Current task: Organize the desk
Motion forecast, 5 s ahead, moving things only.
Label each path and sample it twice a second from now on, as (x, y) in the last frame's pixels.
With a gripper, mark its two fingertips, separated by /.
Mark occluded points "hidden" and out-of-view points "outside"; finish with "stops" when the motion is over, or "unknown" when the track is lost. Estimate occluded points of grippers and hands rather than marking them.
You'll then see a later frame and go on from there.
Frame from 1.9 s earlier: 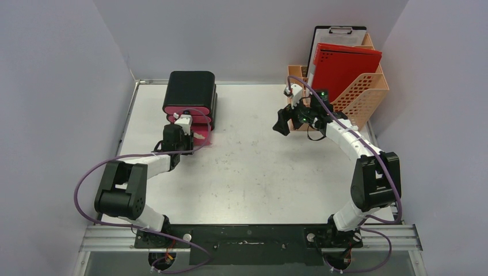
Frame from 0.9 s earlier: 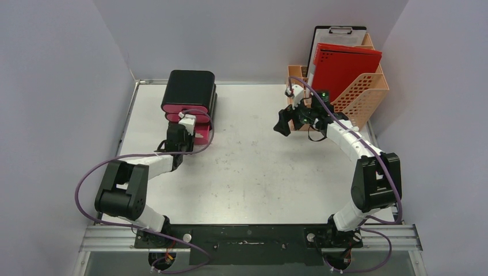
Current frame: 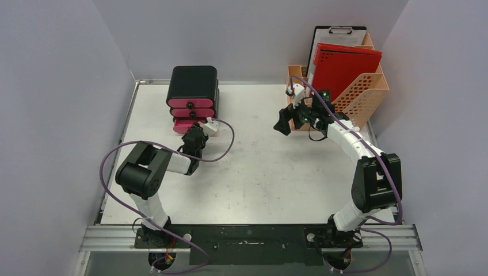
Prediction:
robot's left gripper: (190, 129)/(195, 132) (191, 125)/(198, 131) (190, 125)/(199, 134) (188, 137)/(193, 147) (190, 140)/(192, 147) (190, 136)/(193, 142) (190, 130)/(193, 136) (191, 123)/(194, 127) (190, 124)/(192, 127) (194, 135)/(196, 139) (197, 137)/(198, 139)

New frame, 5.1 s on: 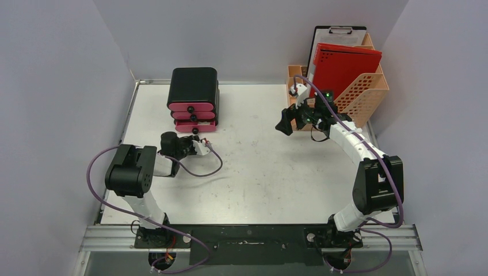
robot's left gripper: (197, 136)/(197, 138) (198, 133)/(198, 133) (201, 125)/(201, 126) (202, 123)/(202, 123) (203, 124)/(203, 125) (193, 123)/(194, 125) (190, 127)/(197, 139) (182, 124)/(196, 141) (181, 138)/(195, 152) (180, 146)/(193, 161) (180, 148)/(193, 163)
robot's right gripper: (276, 127)/(289, 116) (276, 127)/(289, 116) (276, 127)/(289, 116) (276, 127)/(289, 116) (276, 127)/(289, 116) (276, 128)/(289, 117) (276, 128)/(289, 117) (279, 122)/(292, 111) (296, 106)/(315, 97) (298, 115)/(317, 109) (295, 117)/(314, 111)

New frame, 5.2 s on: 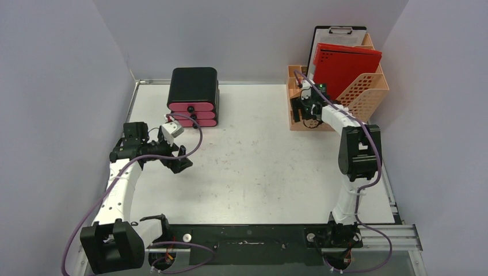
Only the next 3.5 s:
orange desk organizer: (338, 90) (335, 91) (319, 98) (302, 103) (306, 90) (307, 84) stops
black clipboard with paper: (336, 56) (331, 57) (299, 66) (268, 81) (271, 73) (273, 69) stops
red folder: (345, 72) (342, 73) (324, 78) (306, 82) (308, 70) (309, 64) stops
robot's left gripper: (179, 149)/(192, 163) (179, 149)/(192, 163) (180, 150)/(192, 164) (180, 150)/(193, 164) (180, 150)/(192, 164) (180, 150)/(192, 164) (177, 148)/(191, 161) (174, 134)/(189, 150)
robot's right gripper: (295, 118)/(309, 114) (303, 115)/(305, 115) (303, 140)/(304, 137) (320, 140)/(320, 139) (327, 125)/(327, 123) (332, 121)/(332, 112) (343, 120)/(345, 98) (325, 127)/(340, 106)

